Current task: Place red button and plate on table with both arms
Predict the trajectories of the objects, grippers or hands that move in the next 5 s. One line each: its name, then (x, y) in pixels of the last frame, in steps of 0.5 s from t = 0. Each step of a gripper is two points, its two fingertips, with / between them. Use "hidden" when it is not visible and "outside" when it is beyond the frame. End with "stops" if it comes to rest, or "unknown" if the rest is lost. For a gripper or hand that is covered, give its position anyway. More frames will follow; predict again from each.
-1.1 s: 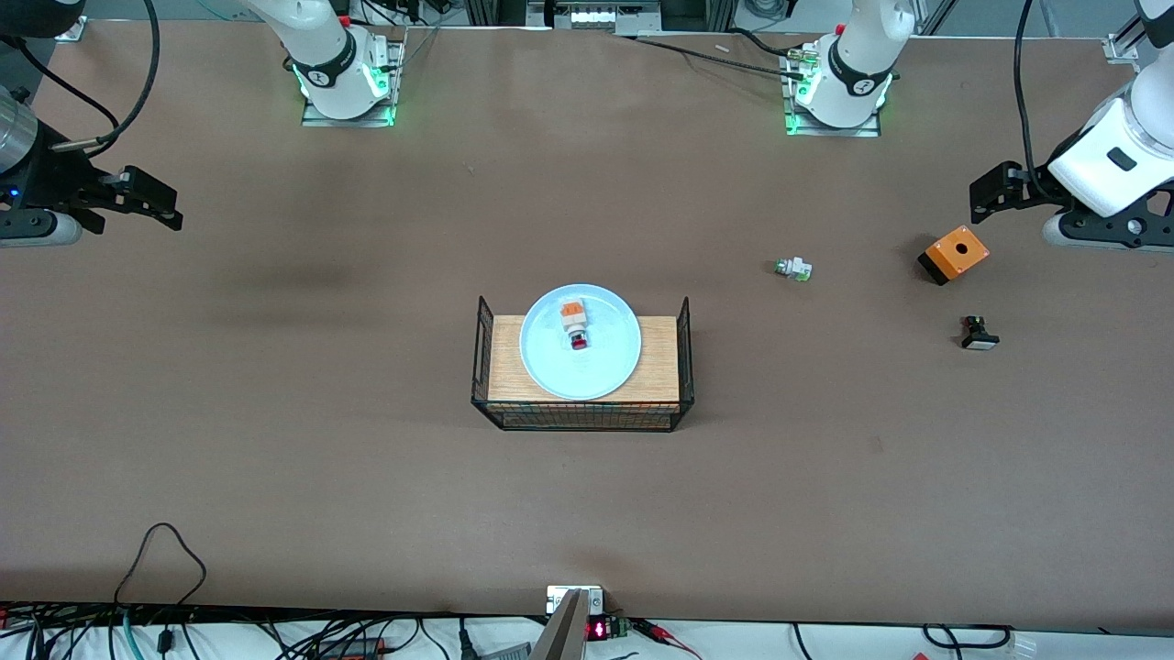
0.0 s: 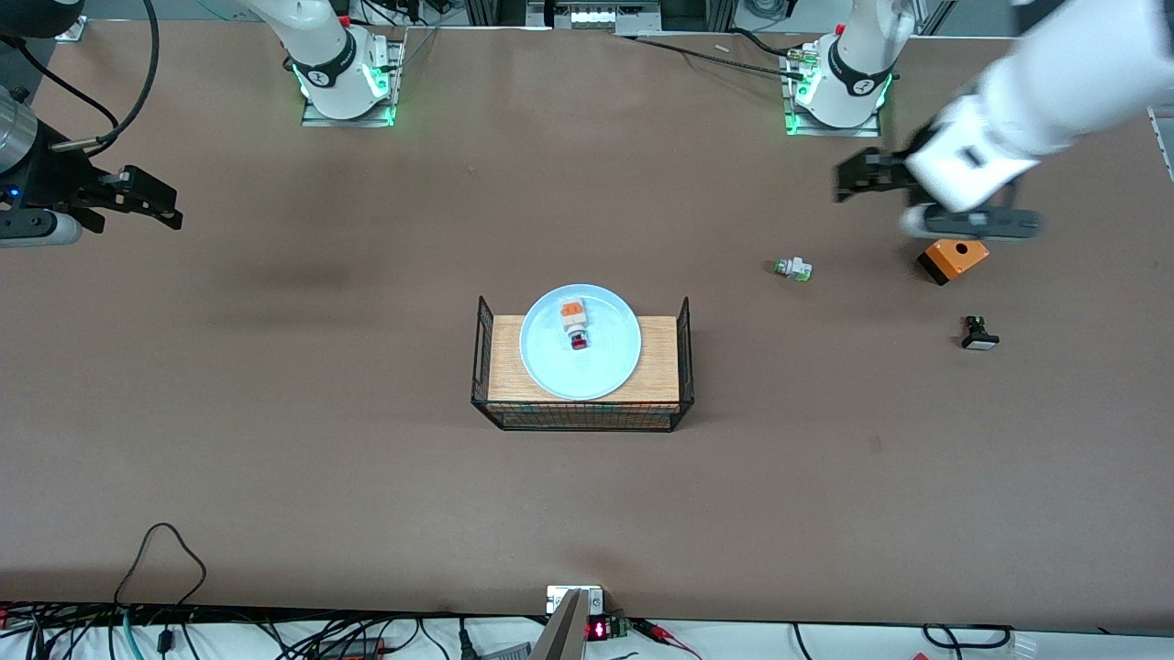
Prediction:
red push button: (574, 325) (574, 325) (574, 325) (574, 325) (574, 325) (579, 325) (619, 319) (740, 304) (854, 338) stops
robot's left gripper: (836, 195)/(903, 199) (654, 243)/(718, 246) (579, 311)/(639, 310) (555, 320)/(611, 312) (548, 326)/(601, 318) (563, 329)/(587, 326) (590, 324)/(615, 319) (718, 302)/(749, 299) (858, 333)/(889, 341) (867, 359)/(891, 368) (841, 344)/(863, 353)
robot's right gripper: (104, 226)/(176, 223) (105, 225)/(176, 223) (105, 226)/(177, 223) (106, 226)/(177, 224) (105, 226)/(176, 224) (105, 226)/(176, 224) (105, 227)/(176, 225) (181, 219)/(244, 231) (367, 221)/(423, 244) (504, 269)/(545, 304) (517, 293)/(553, 330)

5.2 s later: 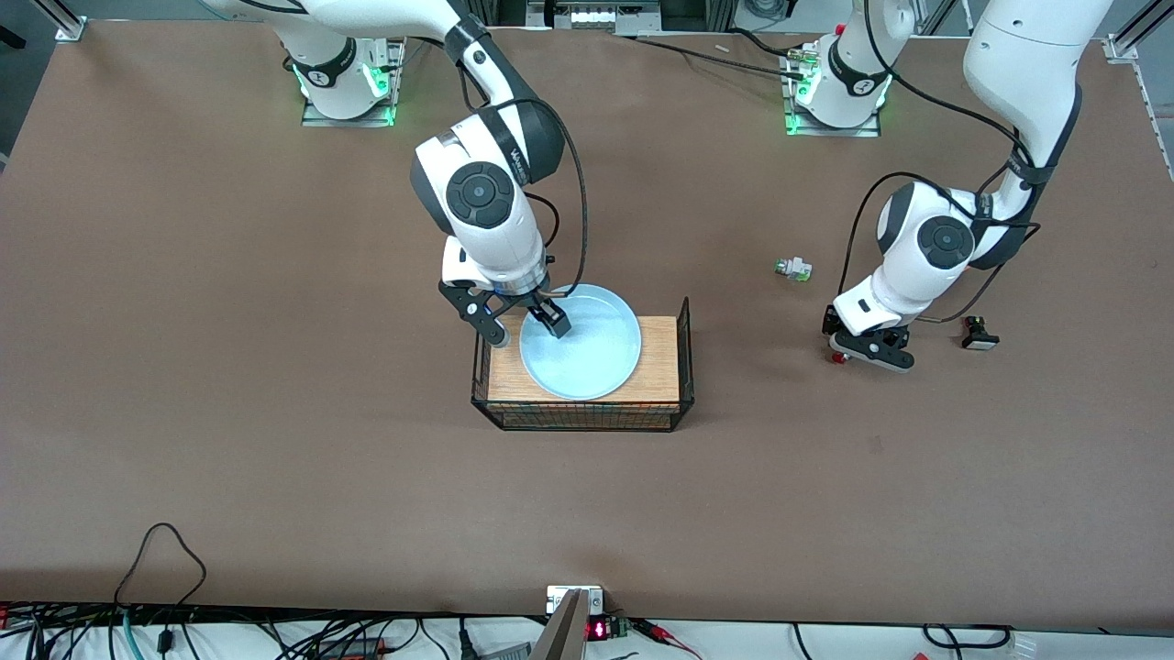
light blue plate: (580, 341) (581, 344) (590, 343) (592, 327) (542, 330) (430, 332) (331, 323) (310, 326) stops
robot's left gripper: (832, 344)/(860, 353) (850, 339)/(902, 354) (884, 282)/(941, 292) (975, 235)/(1045, 243) (996, 238)/(1070, 244) (986, 237)/(1059, 244) (988, 233)/(1061, 240) (987, 232)/(1061, 239) (992, 230)/(1067, 237) (983, 225)/(1058, 234) (984, 224)/(1060, 233)
robot's right gripper: (519, 295)/(553, 330) (534, 310)/(543, 320) (547, 310)/(548, 311) (555, 281)/(557, 282) (504, 288)/(505, 289) (365, 306)/(367, 307) (245, 307)/(246, 307) (252, 324)/(254, 324) (262, 323)/(270, 322) (227, 309)/(274, 313) (173, 279)/(240, 280)

